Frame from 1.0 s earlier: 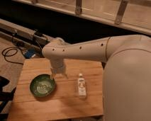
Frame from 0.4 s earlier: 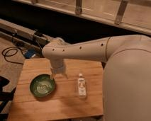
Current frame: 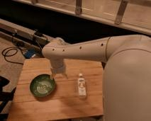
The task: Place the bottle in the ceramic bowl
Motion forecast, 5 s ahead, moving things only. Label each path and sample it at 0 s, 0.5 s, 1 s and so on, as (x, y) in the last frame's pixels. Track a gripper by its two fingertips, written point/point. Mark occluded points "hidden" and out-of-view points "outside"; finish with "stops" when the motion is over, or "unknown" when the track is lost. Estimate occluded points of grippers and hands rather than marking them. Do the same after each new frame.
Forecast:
robot's right gripper: (52, 80)/(66, 78) (52, 80)/(66, 78) (52, 80)/(66, 78) (51, 77)/(66, 74) (64, 70)/(78, 69) (71, 72)/(85, 71) (69, 72)/(83, 71) (72, 77)/(86, 77) (75, 79)/(88, 79) (74, 80)/(87, 80) (74, 83)/(86, 82)

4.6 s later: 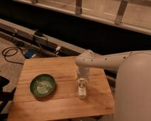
clear plastic bottle with white label: (82, 87) (82, 87) (81, 87) (82, 86) (80, 78) (70, 71) (63, 71) (59, 71) (56, 72) (46, 76) (39, 77)
robot's right gripper: (74, 81)/(86, 80) (73, 83)/(85, 83) (75, 85)/(84, 85) (80, 85)/(81, 85) (78, 78)/(79, 77) (68, 70)/(69, 70) (61, 70)/(62, 70) (61, 70)/(62, 70) (54, 71)/(55, 71) (44, 75)/(45, 75) (36, 78)/(37, 77)

